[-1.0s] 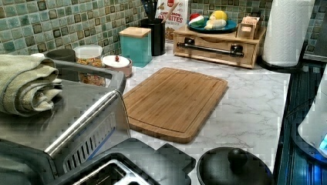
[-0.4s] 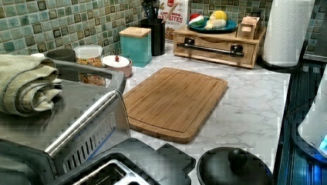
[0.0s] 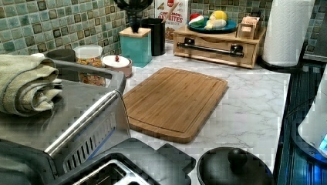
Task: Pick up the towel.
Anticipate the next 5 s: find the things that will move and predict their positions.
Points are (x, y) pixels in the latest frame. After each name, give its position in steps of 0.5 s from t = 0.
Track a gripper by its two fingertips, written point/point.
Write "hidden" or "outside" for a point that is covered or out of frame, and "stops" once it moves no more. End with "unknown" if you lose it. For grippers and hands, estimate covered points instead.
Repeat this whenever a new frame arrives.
rolled olive green towel: (27, 84) (27, 84) (27, 84) (27, 84) (27, 84) (27, 84) (24, 88) (20, 90) (18, 90) (16, 89) (38, 73)
black robot gripper: (134, 30)/(136, 33) (111, 31)/(116, 33) (82, 26)/(104, 33) (52, 16)/(77, 32) (31, 15)/(58, 34) (17, 33)/(47, 48) (5, 55)/(34, 63) (0, 63)/(24, 69) (1, 68)/(17, 71) (1, 72)/(9, 72) (26, 56)/(33, 56)

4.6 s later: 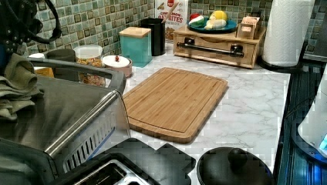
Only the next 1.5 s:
rolled olive green towel: (16, 88) (43, 69) (70, 49) (98, 30)
black robot gripper: (1, 73)/(8, 73) (32, 52)/(39, 52) (63, 31)/(70, 32) (94, 9)/(101, 11)

